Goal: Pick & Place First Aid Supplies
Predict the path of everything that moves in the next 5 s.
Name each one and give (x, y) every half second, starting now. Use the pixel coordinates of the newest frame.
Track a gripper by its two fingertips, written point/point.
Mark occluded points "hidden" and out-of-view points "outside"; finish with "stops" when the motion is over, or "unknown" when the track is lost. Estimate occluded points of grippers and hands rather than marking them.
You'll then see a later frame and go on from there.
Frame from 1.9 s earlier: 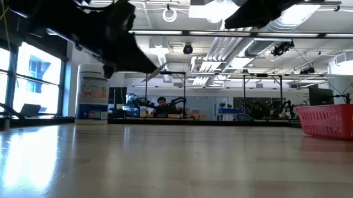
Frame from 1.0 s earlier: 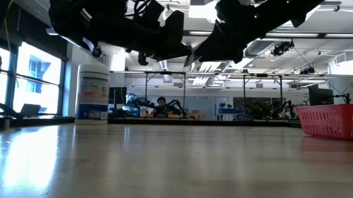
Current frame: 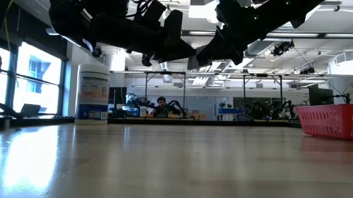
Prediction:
white gauze packet: (200, 57) (222, 48) (301, 78) (333, 102) (338, 108) (340, 108) (341, 108) (341, 110) (341, 111) hidden hidden
robot's left gripper: (190, 54)/(193, 52) (154, 61)/(165, 62) (144, 82)/(155, 83) (145, 85)/(155, 85) (146, 85)/(156, 85) (146, 45)/(152, 39) (124, 42)/(125, 31) (124, 43)/(125, 31) (124, 49)/(125, 39) (122, 47)/(123, 36) outside
robot's right gripper: (197, 58)/(197, 58) (220, 47)/(220, 47) (320, 87)/(320, 87) (332, 98)/(333, 99) outside (296, 63)/(297, 65) (343, 107)/(343, 108) (339, 107)/(339, 107) outside (343, 103)/(343, 103) (249, 49)/(249, 50)

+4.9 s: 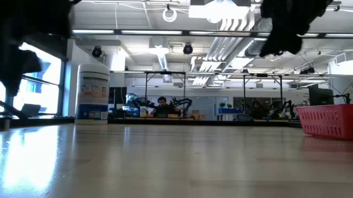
robot's left gripper: (26, 84)/(14, 63) outside outside outside outside outside outside outside outside outside outside
robot's right gripper: (262, 58)/(262, 59) (233, 42)/(233, 42) (237, 54)/(237, 55) (237, 54)/(237, 54) (236, 53)/(236, 53) (236, 53)/(236, 53) (236, 52)/(236, 53) stops

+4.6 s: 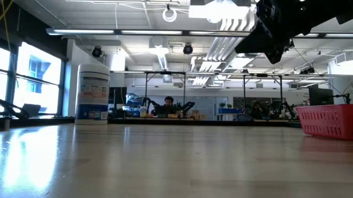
white square packet: hidden hidden hidden (148, 66) (188, 54) (200, 53) (227, 58) (291, 67) (333, 81) (341, 101) (344, 101)
robot's left gripper: outside outside (36, 42)/(36, 42) (147, 50)/(147, 50) (179, 42)/(179, 42) (190, 41)/(190, 41) (186, 42)/(189, 41) (131, 62)/(136, 63) (116, 75)/(121, 78) stops
robot's right gripper: (234, 51)/(234, 51) (234, 51)/(234, 51) (226, 40)/(226, 40) (199, 52)/(198, 54) (196, 50)/(196, 56) (195, 51)/(195, 53) (196, 58)/(196, 59) (254, 72)/(254, 72) outside outside outside

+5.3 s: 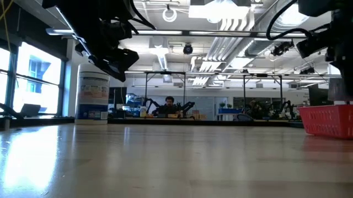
white square packet: (342, 90) (344, 97) (346, 104) hidden hidden hidden hidden hidden hidden hidden hidden
robot's left gripper: (118, 75)/(123, 78) (118, 75)/(123, 77) (118, 75)/(124, 77) (118, 75)/(124, 77) (118, 75)/(123, 78) (119, 78)/(124, 80) (145, 83)/(145, 83) (145, 86)/(145, 86) (131, 61)/(131, 61) (114, 55)/(114, 55) (100, 47)/(100, 47)
robot's right gripper: outside (348, 112)/(348, 112) outside outside (345, 110)/(344, 110) (270, 82)/(269, 83) (241, 60)/(241, 60) (257, 49)/(257, 49) (267, 43)/(267, 43) (272, 41)/(272, 41) (275, 40)/(275, 40)

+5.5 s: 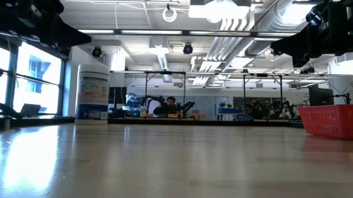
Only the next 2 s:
robot's left gripper: (92, 38)/(92, 38) (91, 47)/(91, 47) (87, 52)/(87, 51) stops

